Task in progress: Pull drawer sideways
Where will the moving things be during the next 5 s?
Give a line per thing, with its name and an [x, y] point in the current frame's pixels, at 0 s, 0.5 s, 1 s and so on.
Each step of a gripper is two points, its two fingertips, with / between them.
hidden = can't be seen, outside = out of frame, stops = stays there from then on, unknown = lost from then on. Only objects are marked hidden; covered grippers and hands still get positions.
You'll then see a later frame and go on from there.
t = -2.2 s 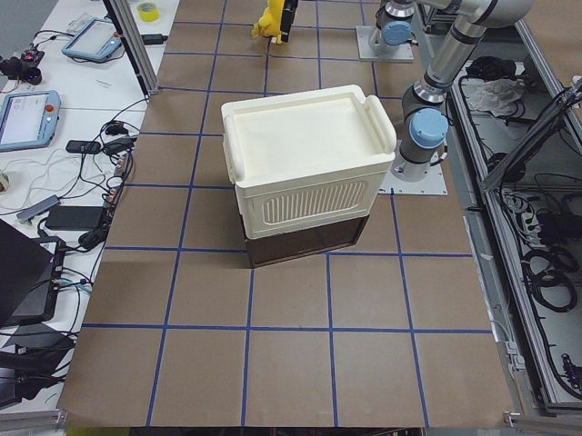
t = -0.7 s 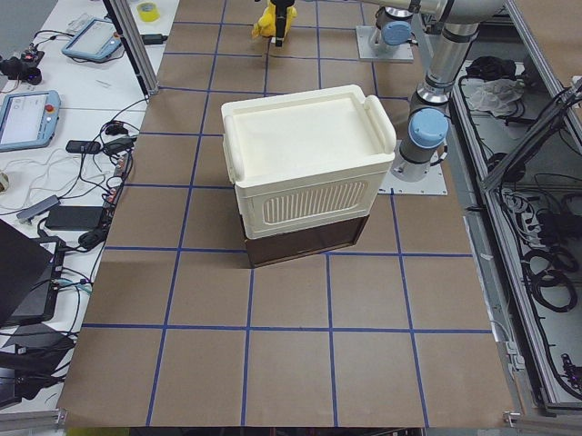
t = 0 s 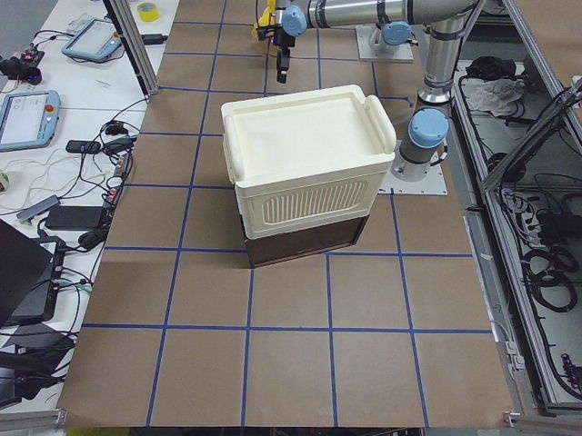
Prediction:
black robot gripper: [281, 83]/[282, 75] [280, 110]/[280, 103] [279, 132]/[279, 124] [278, 142]/[278, 134] [277, 152]/[277, 145] [278, 156]/[278, 149] [279, 160]/[279, 152] [280, 163]/[280, 155] stops

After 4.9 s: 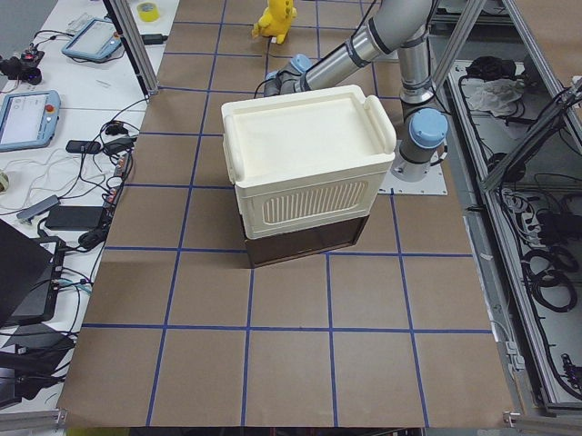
black robot gripper: [280, 161]/[280, 157] [280, 161]/[280, 158] [280, 161]/[280, 158] [280, 160]/[280, 157] [280, 159]/[280, 156] [279, 156]/[279, 154] [278, 154]/[278, 151] [277, 152]/[277, 149] [276, 150]/[276, 147] [274, 148]/[274, 145] [273, 146]/[273, 143]

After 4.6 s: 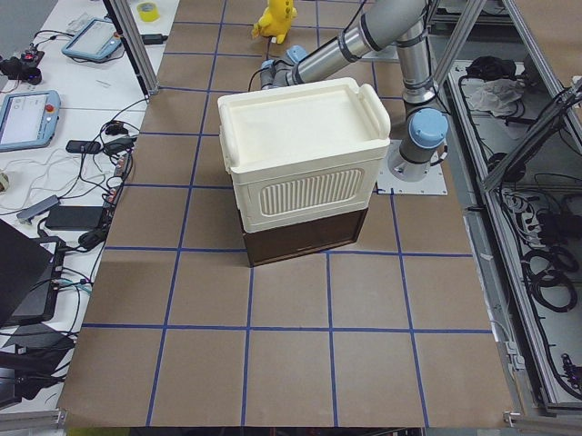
black robot gripper: [274, 147]/[274, 144] [273, 145]/[273, 143] [272, 144]/[272, 141] [271, 142]/[271, 139] [271, 140]/[271, 137] [270, 138]/[270, 135] [269, 137]/[269, 133] [269, 136]/[269, 131] [268, 133]/[268, 127] [268, 125]/[268, 118] [268, 117]/[268, 109]

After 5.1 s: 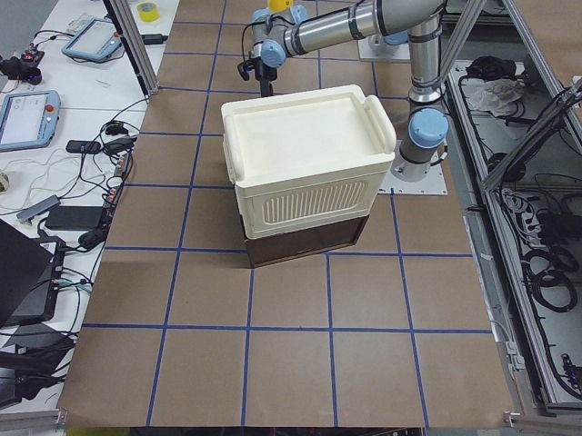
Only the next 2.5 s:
black robot gripper: [268, 114]/[268, 107] [275, 93]/[275, 86] [283, 75]/[283, 67] [284, 64]/[283, 56] [277, 59]/[276, 50] [271, 61]/[270, 52]

